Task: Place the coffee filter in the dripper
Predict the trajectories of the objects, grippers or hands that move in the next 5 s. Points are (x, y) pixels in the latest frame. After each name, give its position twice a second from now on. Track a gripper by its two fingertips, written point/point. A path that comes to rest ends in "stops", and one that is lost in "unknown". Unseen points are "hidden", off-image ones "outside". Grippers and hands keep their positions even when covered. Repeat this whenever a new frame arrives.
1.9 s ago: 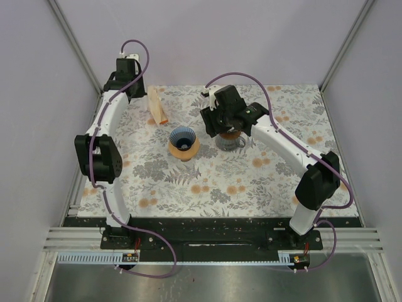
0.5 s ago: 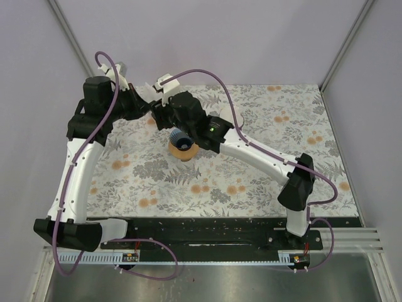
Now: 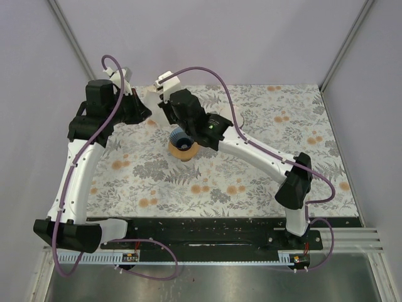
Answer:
white paper coffee filter: (156, 106) (171, 114) (179, 127) (179, 132) stops
robot's left gripper: (151, 112)/(151, 112) (149, 116)/(160, 118) (148, 115)/(163, 117) (154, 123)/(167, 123) (160, 125)/(169, 125) (163, 125)/(173, 127) (160, 122)/(170, 127) (163, 122)/(173, 129) (166, 124)/(176, 132) (165, 120)/(175, 127) (165, 121)/(174, 128)
robot's right gripper: (168, 104)/(168, 104) (182, 105)/(182, 105) (186, 126)/(186, 126) (188, 135)/(188, 135) (186, 135)/(186, 135) (185, 135)/(185, 135) (185, 135)/(185, 135) (183, 137)/(188, 133) (183, 133)/(193, 126) stops

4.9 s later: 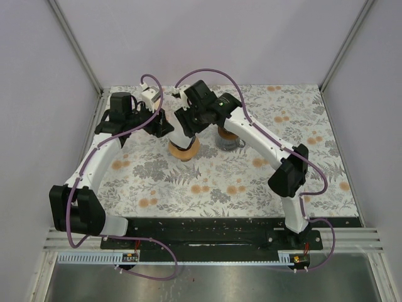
robot's left gripper: (165, 121)/(174, 128) (163, 115)/(175, 123) (145, 110)/(159, 115) (141, 113)/(156, 115) (145, 123)/(158, 120) (152, 132)/(162, 128) (157, 136)/(166, 133) (159, 138)/(167, 135) (161, 137)/(169, 134) (167, 135)/(168, 135) (166, 135)/(166, 135)
robot's right gripper: (186, 134)/(195, 127) (181, 126)/(192, 116) (169, 139)/(169, 139) (180, 138)/(180, 138) (180, 145)/(180, 145) (179, 145)/(179, 145) (179, 146)/(179, 146) (178, 146)/(178, 146) (177, 146)/(177, 146) stops

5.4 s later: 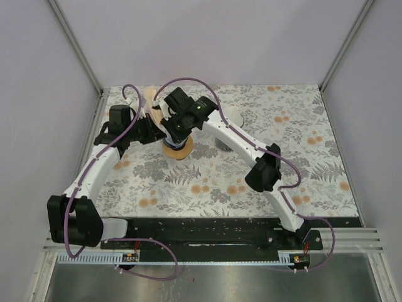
robot's left gripper: (165, 135)/(165, 135) (165, 135)/(165, 135) (163, 135)/(165, 134) (160, 131)/(166, 130) (158, 120)/(173, 123) (164, 126)/(174, 129) (168, 128)/(170, 129) (170, 128)/(171, 128) (168, 132)/(171, 133) (172, 130)/(173, 130) (167, 131)/(176, 136)
robot's right gripper: (174, 141)/(177, 139) (174, 137)/(179, 132) (182, 133)/(189, 126) (183, 135)/(190, 128) (182, 134)/(192, 125) (203, 124)/(218, 115) stops

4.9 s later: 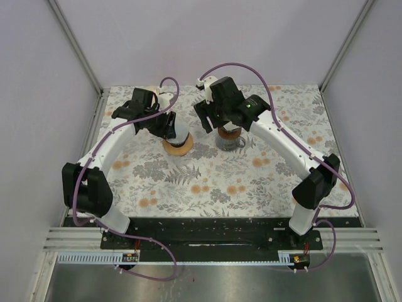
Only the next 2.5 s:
robot's left gripper: (168, 132)/(176, 136) (161, 123)/(178, 130) (132, 108)/(153, 111) (106, 125)/(128, 121) (112, 143)/(132, 138) (116, 149)/(135, 144)
robot's right gripper: (204, 126)/(218, 117) (204, 127)/(219, 117) (227, 118)/(244, 112) (287, 114)/(308, 120) (289, 131)/(308, 139) (289, 134)/(308, 141)

